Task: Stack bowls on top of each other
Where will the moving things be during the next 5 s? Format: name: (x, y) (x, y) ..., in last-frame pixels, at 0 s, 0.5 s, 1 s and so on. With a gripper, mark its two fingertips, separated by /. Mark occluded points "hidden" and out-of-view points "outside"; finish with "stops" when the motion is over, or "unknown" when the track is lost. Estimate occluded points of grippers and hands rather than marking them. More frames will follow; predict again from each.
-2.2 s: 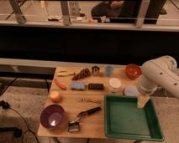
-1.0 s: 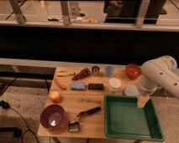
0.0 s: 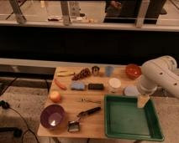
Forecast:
robot's right gripper: (140, 104)/(135, 84) (140, 104)/(135, 84) (140, 104)/(135, 84) (140, 104)/(135, 84) (139, 104)/(134, 84) (137, 104)/(133, 84) (136, 102)/(132, 82) (134, 100)/(130, 81) (133, 99)/(129, 80) (132, 98)/(128, 79) (133, 97)/(129, 79)

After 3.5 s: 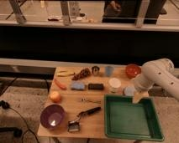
robot's right gripper: (134, 100)/(130, 81) (133, 99)/(129, 80) (132, 98)/(128, 79) (133, 97)/(129, 79) (133, 96)/(130, 78) (130, 95)/(126, 77) (129, 93)/(125, 76) (130, 91)/(126, 74) (129, 90)/(126, 73) (129, 88)/(126, 72) (128, 87)/(125, 71)

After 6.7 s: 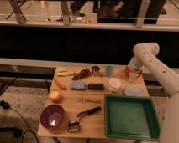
red bowl: (133, 71) (133, 71) (133, 71) (133, 71) (133, 72) (133, 72) (133, 72) (132, 71) (134, 69) (137, 64) (140, 63)
robot's right gripper: (130, 81)/(128, 66) (131, 79)/(130, 64) (132, 80)/(132, 66) (132, 81)/(132, 68) (131, 82)/(132, 69) (131, 82)/(131, 70) (131, 79)/(131, 74) (131, 77)/(131, 76) (134, 71)/(134, 71) (139, 68)/(139, 67) (143, 70)/(143, 68)

